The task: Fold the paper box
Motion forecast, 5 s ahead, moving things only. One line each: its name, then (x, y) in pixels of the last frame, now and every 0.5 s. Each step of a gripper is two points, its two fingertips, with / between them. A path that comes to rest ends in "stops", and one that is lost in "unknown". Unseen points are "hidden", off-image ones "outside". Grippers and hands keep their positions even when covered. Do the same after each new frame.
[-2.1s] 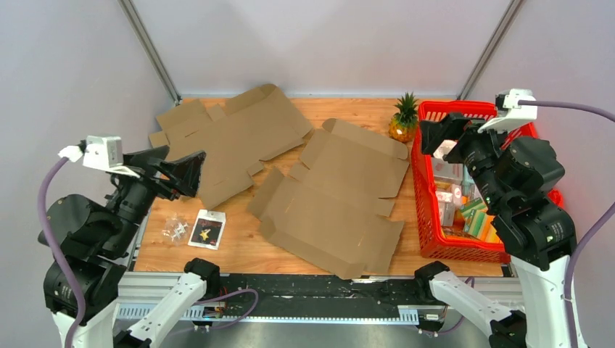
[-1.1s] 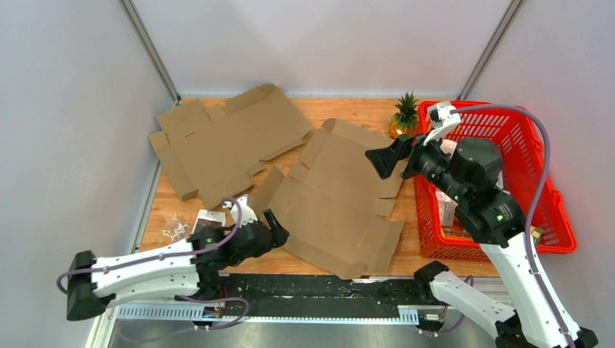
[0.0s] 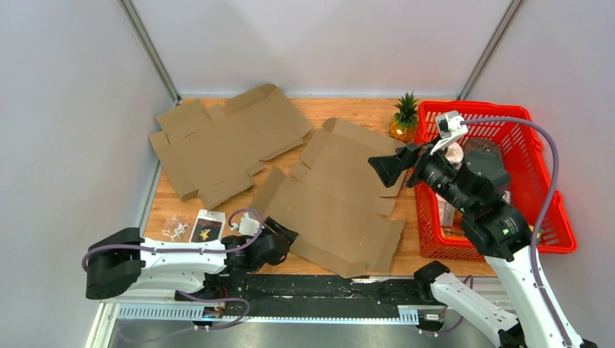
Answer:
brown cardboard box blank: (330, 199) (324, 196) (297, 191) (289, 186) (323, 212) (321, 214) (313, 216) (311, 217) (308, 217) (305, 219) (300, 222)
robot's left gripper: (287, 245)/(296, 232) (292, 231)/(292, 231) (235, 212)/(235, 212) (242, 184)/(242, 184) (261, 188)/(261, 188) (261, 187)/(261, 187) (249, 180)/(256, 183) (208, 192)/(228, 193) (227, 184)/(227, 184) (235, 177)/(235, 177) (239, 175)/(239, 175)
robot's right gripper: (370, 157)/(396, 149) (363, 160)/(389, 151) (308, 185)/(326, 160) (276, 153)/(287, 119) (285, 166)/(289, 136) (269, 167)/(270, 152) (267, 150)/(267, 150) (294, 112)/(294, 112) (303, 110)/(303, 110) (298, 133)/(315, 103) (267, 170)/(269, 145)

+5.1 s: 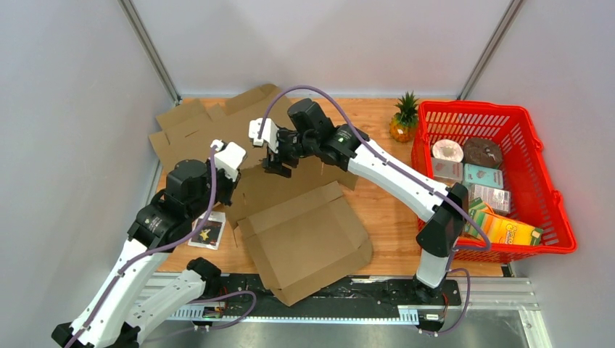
brown cardboard box blank: (299, 222) (297, 219) (297, 215) (306, 215) (315, 219) (321, 222) stops
robot's left gripper: (240, 175)/(240, 175) (241, 166)/(249, 169) (265, 159)/(275, 161) (259, 166)/(273, 168) (261, 178)/(261, 178) (261, 189)/(261, 189) (262, 203)/(262, 203) (280, 194)/(281, 194) (282, 192)/(286, 191) (258, 167)/(275, 169) (276, 173)/(282, 174)
robot's right gripper: (267, 169)/(269, 147) (274, 161)/(274, 160) (287, 154)/(288, 154) (303, 150)/(303, 149) (310, 156)/(310, 156) (311, 158)/(311, 158) (315, 154)/(315, 154) stops

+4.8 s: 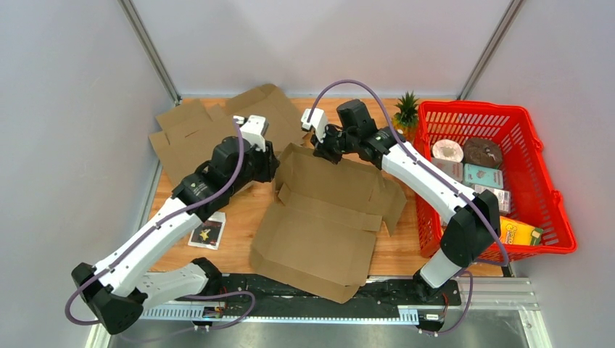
robot's left gripper: (272, 160)/(279, 162) (273, 177)/(281, 176) (265, 174)/(272, 173) (272, 141)/(282, 144) (279, 156)/(281, 156) (275, 167)/(275, 167) (270, 175)/(270, 175) (273, 178)/(273, 178) (276, 178)/(276, 178) (250, 195)/(262, 196) (243, 204)/(261, 206)
robot's right gripper: (315, 153)/(315, 153) (315, 153)/(315, 153) (315, 155)/(315, 155) (315, 156)/(315, 155) (314, 156)/(315, 155) (322, 156)/(335, 146) (314, 159)/(333, 174) (308, 147)/(316, 164) stops

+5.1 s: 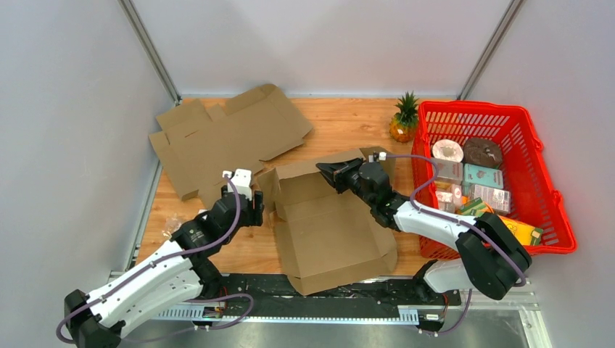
robot's left gripper: (245, 202)/(263, 205) (261, 191)/(278, 196) (270, 194)/(283, 198) (280, 196)/(287, 198) (279, 193)/(284, 194) (274, 192)/(289, 192) (283, 185)/(283, 185) (280, 195)/(293, 197) (285, 194)/(295, 195) (280, 195)/(291, 194) (280, 184)/(280, 184)

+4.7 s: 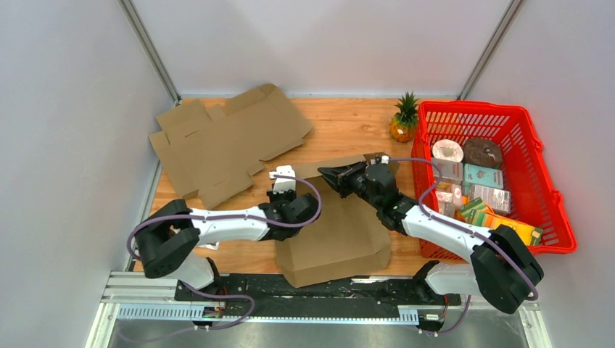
brown cardboard box blank: (333, 219) (334, 213) (324, 222) (318, 227) (316, 226) (312, 224) stops
robot's left gripper: (280, 191)/(280, 191) (278, 189)/(278, 189) (277, 187)/(277, 187) (272, 190)/(272, 190) (272, 191)/(272, 191) (264, 195)/(264, 195) (256, 194)/(256, 194) stops
robot's right gripper: (318, 169)/(318, 169) (318, 164)/(319, 178) (333, 170)/(358, 170) (360, 168)/(380, 172) (347, 174)/(358, 180) (348, 169)/(356, 176) (353, 190)/(355, 190) (358, 188)/(358, 188) (355, 190)/(355, 190) (366, 195)/(366, 195) (356, 196)/(357, 196)

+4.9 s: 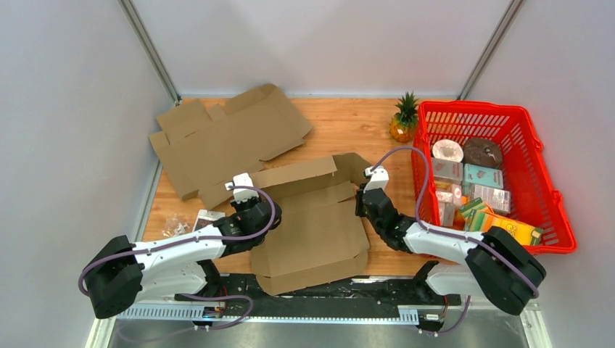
robot's right gripper: (357, 195)/(357, 195) (351, 189)/(351, 189) (336, 193)/(336, 193) (340, 196)/(341, 196) (364, 168)/(385, 167) (360, 179)/(360, 179) (359, 180)/(359, 180) (355, 199)/(376, 197) (355, 196)/(370, 195) (357, 201)/(369, 201) (362, 191)/(372, 191)

